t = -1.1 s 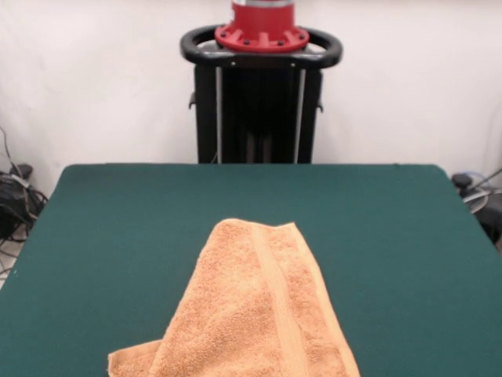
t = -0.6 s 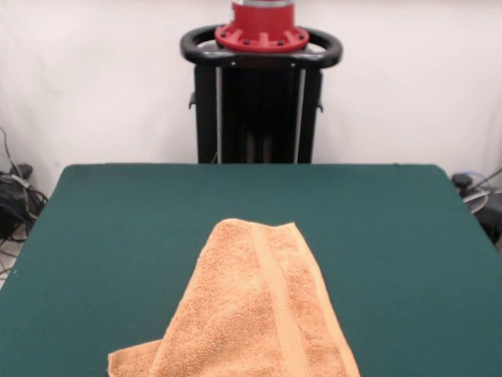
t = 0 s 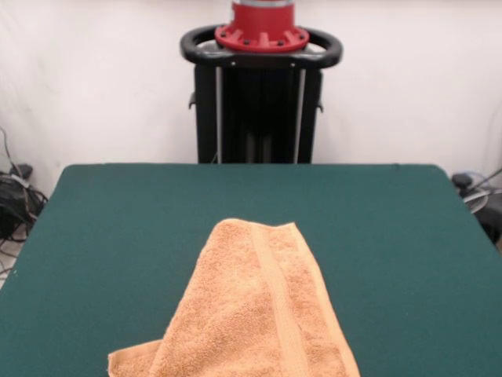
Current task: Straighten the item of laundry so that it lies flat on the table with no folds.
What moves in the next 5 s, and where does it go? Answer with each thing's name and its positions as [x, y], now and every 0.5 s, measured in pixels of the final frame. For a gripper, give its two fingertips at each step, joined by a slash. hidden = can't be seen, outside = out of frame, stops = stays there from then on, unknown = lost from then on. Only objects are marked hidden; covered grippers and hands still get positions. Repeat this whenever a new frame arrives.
gripper: outside outside [13, 102]/outside [81, 101]/[59, 100] [138, 107]/[117, 106] [202, 121]/[182, 119] [243, 115]/[224, 114] [231, 127]/[212, 122] [181, 118]/[160, 107] [178, 154]/[160, 144] [204, 150]/[187, 143]

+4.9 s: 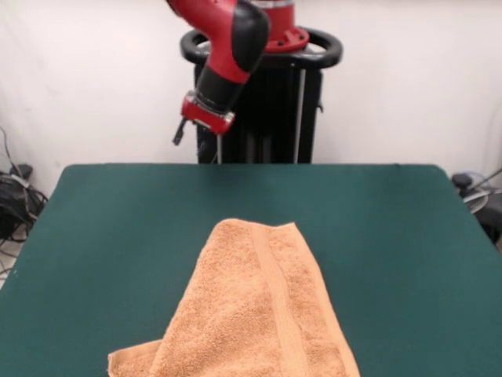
gripper: [201, 152]/[184, 144] [211, 150]/[195, 143] [210, 158]/[193, 152] [210, 166]/[194, 160] [209, 167]/[194, 161] [206, 182]/[191, 177] [190, 189]/[175, 183] [186, 191]/[172, 186] [199, 166]/[183, 163] [214, 126]/[197, 123] [218, 106]/[200, 102]

